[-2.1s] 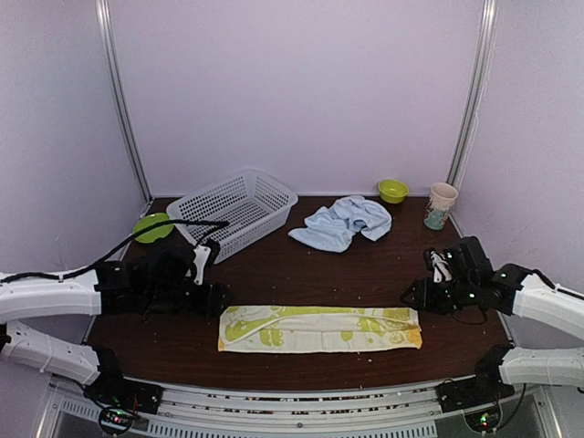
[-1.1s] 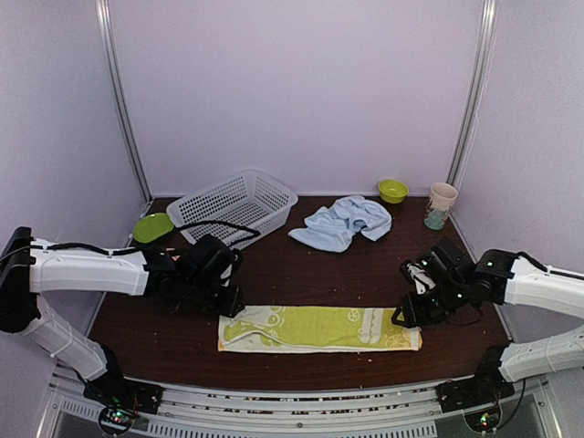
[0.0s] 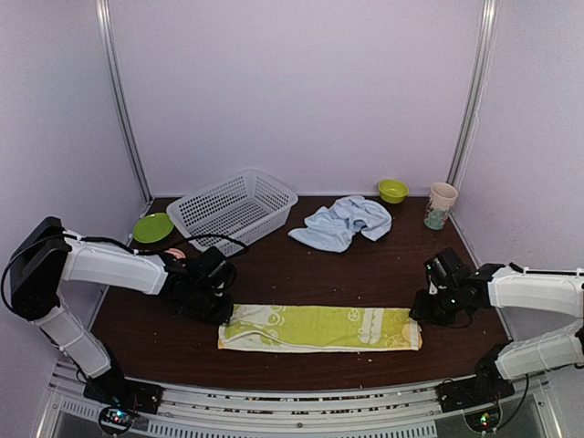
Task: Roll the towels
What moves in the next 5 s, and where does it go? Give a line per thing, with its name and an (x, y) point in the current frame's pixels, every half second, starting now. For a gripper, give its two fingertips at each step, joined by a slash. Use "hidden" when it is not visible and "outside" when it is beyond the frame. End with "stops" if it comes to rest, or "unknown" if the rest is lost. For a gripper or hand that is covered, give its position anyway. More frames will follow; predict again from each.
robot's left gripper: (225, 318)/(226, 318) (224, 317)/(225, 317) (221, 318)/(222, 318) (222, 318)/(222, 318) (224, 317)/(224, 317) (214, 312)/(236, 318) (238, 323)/(246, 326) (238, 343)/(238, 344) (228, 354)/(229, 355) (236, 317)/(254, 328) (243, 317)/(259, 326)
robot's right gripper: (411, 313)/(423, 316) (414, 293)/(415, 293) (406, 293)/(421, 297) (409, 311)/(409, 311) (410, 295)/(413, 295) (402, 278)/(417, 280) (391, 312)/(404, 313) (396, 317)/(408, 316) (405, 319)/(423, 319) (408, 306)/(429, 312) (408, 320)/(422, 327)

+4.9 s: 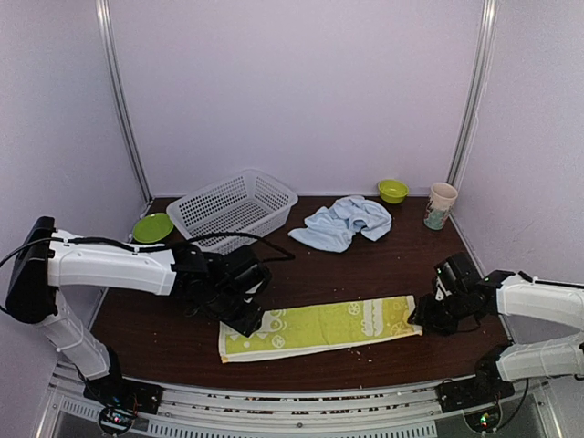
green patterned towel: (320, 328) (320, 328) (329, 324) (330, 320) (321, 321) (315, 323) (305, 328) (299, 330) (294, 332) stops
robot's left gripper: (242, 317)/(259, 327) (243, 316)/(259, 325) (245, 316)/(261, 324) (249, 319)/(263, 326) (235, 306)/(250, 311) (220, 305)/(236, 309) (216, 309)/(232, 312) (213, 313)/(229, 316) stops
robot's right gripper: (408, 320)/(424, 328) (417, 327)/(418, 327) (428, 296)/(428, 297) (403, 283)/(404, 283) (370, 286)/(370, 286) (354, 283)/(355, 283) (319, 302)/(320, 301) (297, 313)/(298, 312) (277, 307)/(278, 307) (266, 322)/(270, 321) (291, 310)/(306, 306)

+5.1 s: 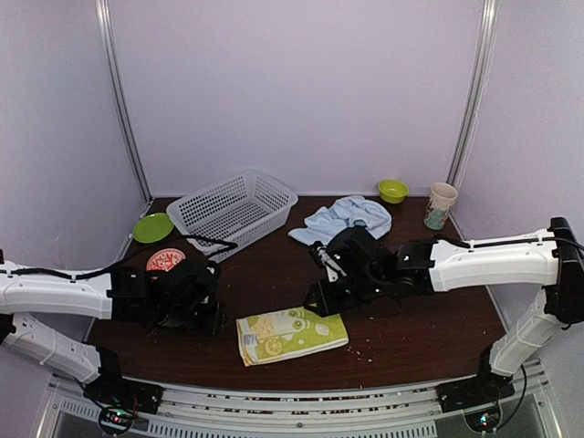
green patterned towel: (291, 335) (291, 334) (291, 334) (290, 334) (289, 335) (289, 335) (290, 335) (288, 334) (293, 333) (326, 325) (338, 322)
robot's left gripper: (214, 316)/(229, 319) (272, 326)/(281, 330) (266, 355)/(267, 355) (269, 360)/(269, 360) (258, 344)/(273, 353) (252, 325)/(260, 328) (246, 331)/(252, 333) (244, 316)/(261, 322) (244, 313)/(260, 319) (264, 304)/(280, 310) (285, 312)/(299, 317)
robot's right gripper: (304, 306)/(316, 303) (324, 314)/(334, 312) (324, 309)/(328, 309) (317, 298)/(328, 301) (332, 293)/(350, 295) (324, 335)/(336, 333) (330, 337)/(348, 334) (335, 326)/(349, 327) (338, 327)/(339, 327) (372, 316)/(372, 316) (382, 311)/(382, 311)

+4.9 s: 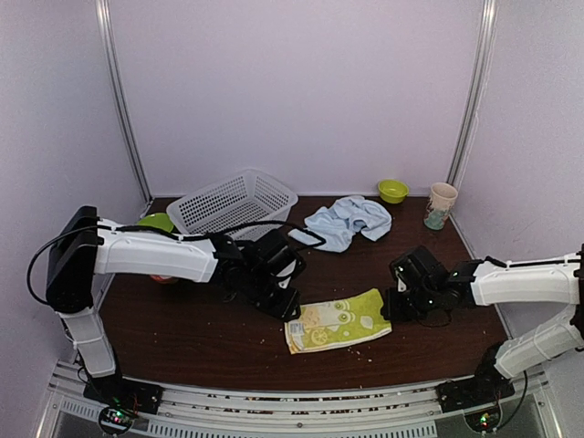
green patterned towel: (338, 322) (337, 322) (333, 322) (329, 324) (326, 325) (323, 326) stops
robot's left gripper: (285, 311)/(299, 316) (291, 318)/(299, 321) (291, 327)/(296, 330) (294, 328)/(298, 330) (294, 328)/(298, 330) (300, 310)/(307, 312) (330, 293)/(333, 294) (327, 296)/(338, 297) (327, 303)/(340, 305) (323, 306)/(333, 307) (323, 306)/(332, 308)
robot's right gripper: (382, 311)/(383, 311) (377, 308)/(377, 308) (363, 312)/(363, 312) (349, 319)/(349, 319) (342, 327)/(342, 327) (333, 326)/(342, 327) (332, 326)/(341, 326) (331, 325)/(340, 326) (331, 325)/(340, 325) (332, 325)/(346, 326) (348, 330)/(354, 329)

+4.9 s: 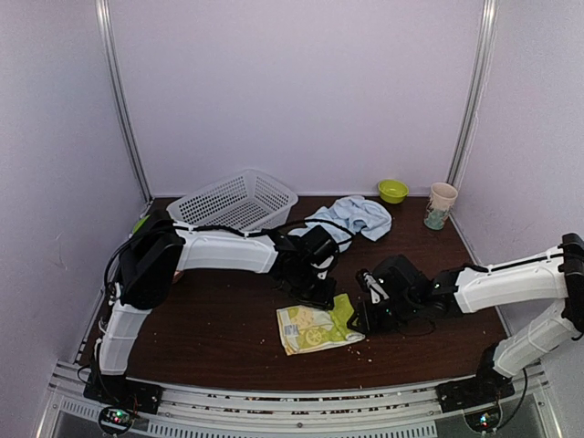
green patterned towel: (320, 326) (319, 325) (320, 325) (320, 325) (323, 325) (327, 324) stops
robot's left gripper: (323, 306)/(332, 308) (324, 306)/(332, 307) (324, 306)/(332, 307) (324, 306)/(332, 308) (323, 306)/(333, 308) (303, 304)/(319, 308) (302, 309)/(314, 311) (303, 313)/(311, 315) stops
robot's right gripper: (347, 326)/(355, 326) (343, 338)/(350, 336) (351, 311)/(367, 313) (347, 319)/(358, 325) (351, 324)/(352, 324) (369, 316)/(371, 316) (365, 311)/(367, 311) (358, 313)/(359, 312) (347, 314)/(353, 313) (338, 317)/(347, 315) (330, 324)/(341, 322)

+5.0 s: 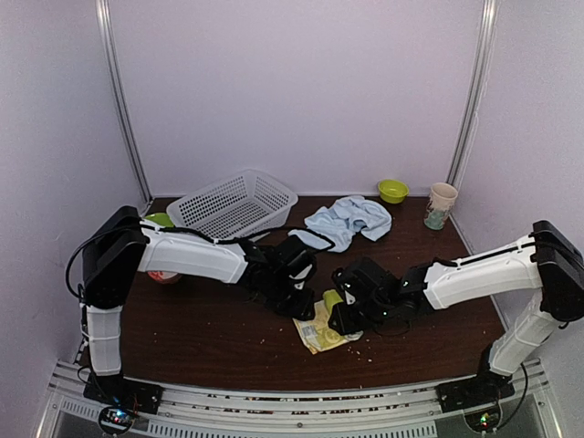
robot's left gripper: (300, 314)/(313, 317) (298, 304)/(314, 307) (317, 294)/(331, 296) (318, 305)/(327, 306) (320, 307)/(322, 307) (320, 308)/(321, 308) (320, 308)/(321, 308) (320, 308)/(320, 308) (319, 308)/(320, 308) (303, 308)/(312, 309) (324, 294)/(329, 295)
robot's right gripper: (329, 325)/(341, 322) (321, 329)/(337, 326) (318, 328)/(335, 325) (317, 329)/(338, 325) (337, 321)/(346, 319) (341, 336)/(348, 334) (338, 319)/(357, 315) (341, 321)/(358, 323) (339, 323)/(344, 324) stops

